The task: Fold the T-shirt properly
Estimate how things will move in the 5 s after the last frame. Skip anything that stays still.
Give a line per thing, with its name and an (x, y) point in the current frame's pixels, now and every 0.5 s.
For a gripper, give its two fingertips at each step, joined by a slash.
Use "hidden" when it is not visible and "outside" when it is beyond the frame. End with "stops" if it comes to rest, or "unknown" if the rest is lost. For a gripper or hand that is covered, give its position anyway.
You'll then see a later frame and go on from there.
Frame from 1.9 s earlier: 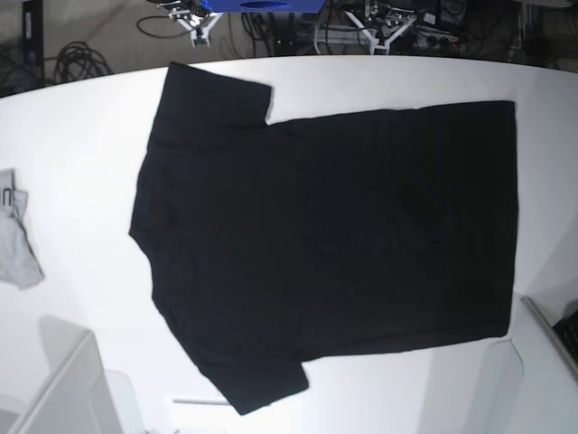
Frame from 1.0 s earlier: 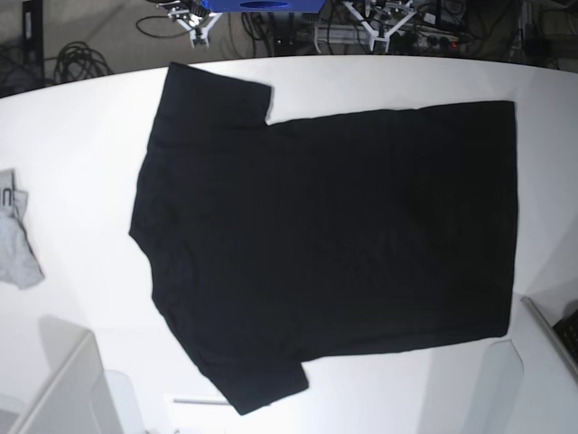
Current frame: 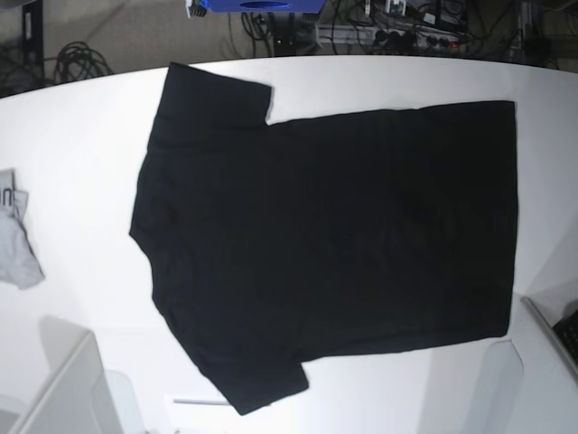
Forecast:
robot's left gripper: (388, 2)/(388, 2) outside (458, 23)/(458, 23) (497, 63)/(497, 63) (513, 74)/(493, 77) (526, 86)/(509, 88) (533, 79)/(515, 82) (531, 79)/(514, 83) (532, 93)/(516, 99) (521, 118)/(505, 124) (500, 126)/(500, 126)
robot's right gripper: outside outside (133, 38)/(133, 37) (122, 97)/(122, 97) (149, 134)/(130, 123) (150, 140)/(133, 125) (189, 128)/(171, 115) (184, 114)/(183, 114) (185, 113)/(184, 113) (184, 113)/(184, 113) (179, 113)/(179, 113)

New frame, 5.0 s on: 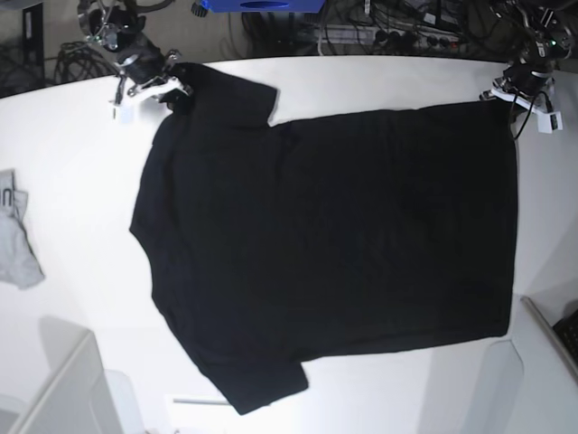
black T-shirt: (319, 231) (319, 213) (321, 205) (325, 215) (329, 224) (331, 233) (328, 243) stops
robot's left gripper: (500, 126)/(500, 126) (506, 108)/(505, 108) (509, 95)/(508, 95) (509, 118)/(508, 118) (515, 145)/(514, 145) (511, 158)/(510, 158) (500, 183)/(499, 183) (504, 198)/(503, 198) (505, 202)/(504, 202) (505, 203)/(504, 203) (548, 192)/(520, 210)
robot's right gripper: (179, 113)/(179, 113) (175, 96)/(174, 95) (178, 92)/(177, 92) (177, 147)/(176, 147) (184, 193)/(184, 193) (185, 214)/(184, 213) (182, 238)/(181, 237) (177, 256)/(176, 256) (180, 251)/(179, 250) (181, 252)/(180, 251) (164, 258)/(150, 245)

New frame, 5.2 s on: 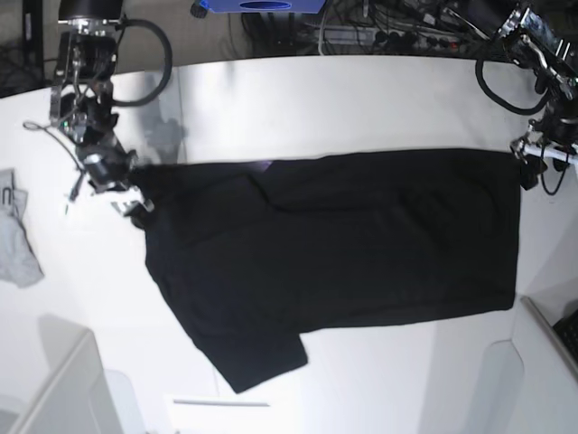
black T-shirt: (325, 247) (325, 247) (325, 247) (325, 247) (325, 240) (326, 217) (328, 185) (326, 172) (326, 167) stops
robot's left gripper: (556, 174)/(528, 190) (539, 132)/(515, 149) (527, 145)/(504, 162) (521, 165)/(497, 182) (506, 168)/(504, 169) (514, 142)/(512, 143) (525, 107)/(523, 108) (523, 100)/(522, 101) (524, 94)/(523, 95) (573, 96)/(545, 108) (558, 160)/(554, 161)
robot's right gripper: (142, 237)/(129, 223) (150, 176)/(136, 154) (150, 177)/(136, 154) (148, 195)/(135, 171) (140, 181)/(139, 179) (124, 167)/(123, 165) (129, 120)/(129, 118) (130, 95)/(129, 93) (130, 99)/(128, 97) (103, 110)/(94, 94) (141, 224)/(128, 210)

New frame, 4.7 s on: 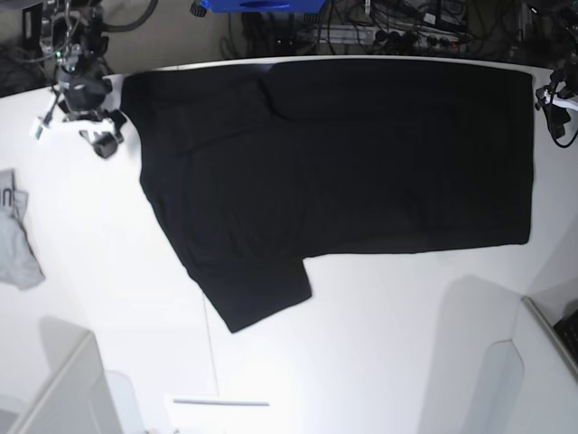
robot's left gripper: outside/(553, 138) (561, 168)/(561, 168) (562, 168)/(561, 168) (570, 166)/(552, 169) (566, 160)/(548, 164) (574, 189)/(557, 195) (552, 240)/(527, 249) (544, 237)/(521, 249) (542, 239)/(518, 251) (531, 240)/(523, 244) (519, 241)/(518, 242)
robot's right gripper: (104, 157)/(92, 142) (165, 254)/(150, 241) (174, 304)/(149, 285) (213, 298)/(186, 284) (200, 288)/(190, 284) (197, 285)/(197, 285) (204, 287)/(204, 287) (206, 287)/(206, 287) (207, 282)/(207, 282) stops

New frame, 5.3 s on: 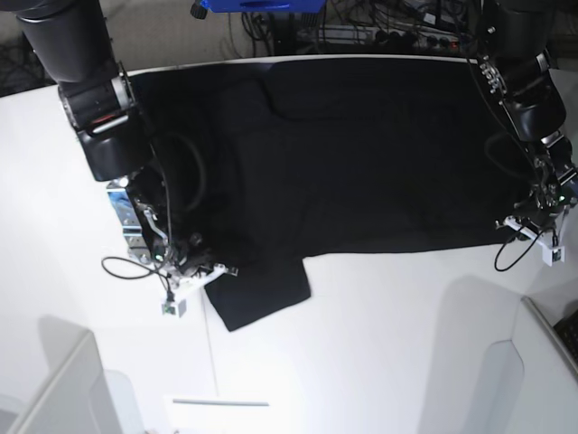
black T-shirt: (326, 166) (326, 166) (326, 165) (326, 164) (322, 150) (322, 144) (322, 127) (325, 122) (327, 120) stops
robot's left gripper: (519, 241)/(519, 241) (518, 243)/(518, 243) (524, 246)/(523, 246) (542, 242)/(541, 242) (549, 211)/(548, 211) (539, 199)/(538, 199) (550, 194)/(549, 194) (547, 177)/(546, 177) (545, 169)/(544, 169) (542, 141)/(540, 141) (542, 139)/(540, 139)
robot's right gripper: (204, 282)/(203, 282) (198, 288)/(198, 288) (178, 286)/(177, 285) (179, 275)/(178, 274) (167, 260)/(167, 260) (168, 238)/(167, 238) (148, 218)/(148, 218) (148, 188)/(147, 188) (144, 163)/(144, 162) (142, 144)/(142, 144) (147, 136)/(143, 133)

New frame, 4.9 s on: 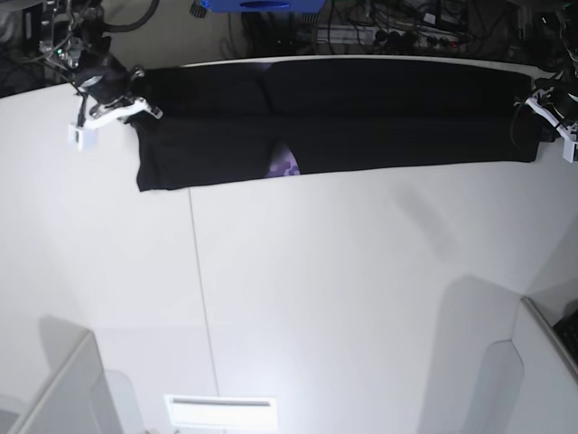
black T-shirt: (329, 118) (329, 119) (328, 125) (323, 162) (320, 188) (320, 188) (320, 188) (325, 187) (334, 186) (326, 186) (313, 186)
robot's left gripper: (542, 142)/(541, 141) (574, 131)/(546, 131) (515, 123)/(515, 123) (501, 182)/(501, 182) (526, 212)/(526, 212) (553, 165)/(525, 175) (529, 179)/(498, 192) (512, 182)/(510, 183) (537, 191)/(535, 192) (488, 195)/(484, 194) (426, 190)/(422, 189)
robot's right gripper: (146, 135)/(145, 135) (147, 146)/(135, 137) (165, 148)/(165, 148) (155, 206)/(155, 206) (158, 244)/(158, 243) (169, 240)/(169, 240) (170, 229)/(170, 229) (172, 220)/(172, 220) stops

